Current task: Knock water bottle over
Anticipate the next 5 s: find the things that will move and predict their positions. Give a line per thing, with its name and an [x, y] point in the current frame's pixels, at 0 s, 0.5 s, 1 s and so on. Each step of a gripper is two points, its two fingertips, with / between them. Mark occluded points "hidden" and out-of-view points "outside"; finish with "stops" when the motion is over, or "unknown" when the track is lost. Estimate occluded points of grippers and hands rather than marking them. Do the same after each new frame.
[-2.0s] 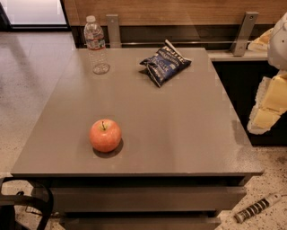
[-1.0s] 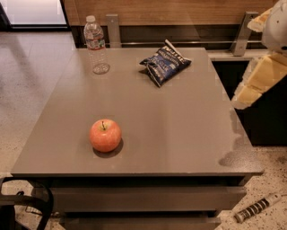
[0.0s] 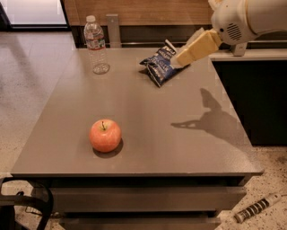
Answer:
robot gripper with yellow fingers: [174, 63]/[211, 1] [162, 57]/[201, 1] [149, 51]/[191, 0] [137, 47]/[180, 3] [125, 48]/[167, 11] [113, 48]/[153, 19] [101, 49]/[136, 24] [90, 49]/[125, 23] [79, 49]/[114, 22] [80, 44]/[97, 30] [80, 42]/[89, 34]

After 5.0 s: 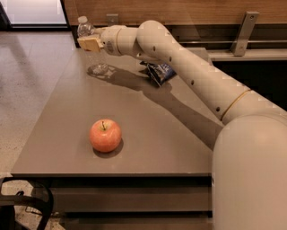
clear plastic water bottle: [91, 47] [90, 48] [91, 46] [95, 43] [101, 37] [105, 25] [106, 22] [107, 39] [109, 57] [103, 69] [100, 74]
robot gripper with yellow fingers: [80, 42]/[89, 34] [79, 42]/[88, 35] [79, 41]/[88, 34] [82, 38]/[91, 31] [86, 34]/[95, 26] [88, 22]/[98, 14] [87, 18]/[97, 9] [90, 36]/[99, 27] [92, 54]/[100, 45] [87, 69]/[93, 58] [83, 76]/[89, 65]

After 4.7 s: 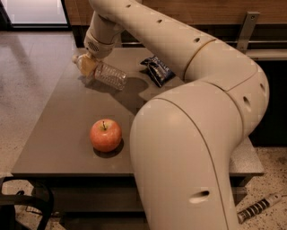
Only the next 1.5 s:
clear plastic water bottle: [101, 73] [99, 74] [97, 75] [96, 76]
robot gripper with yellow fingers: [85, 74]/[90, 63] [83, 77]/[88, 66] [81, 80]/[86, 69] [79, 82]/[84, 71]

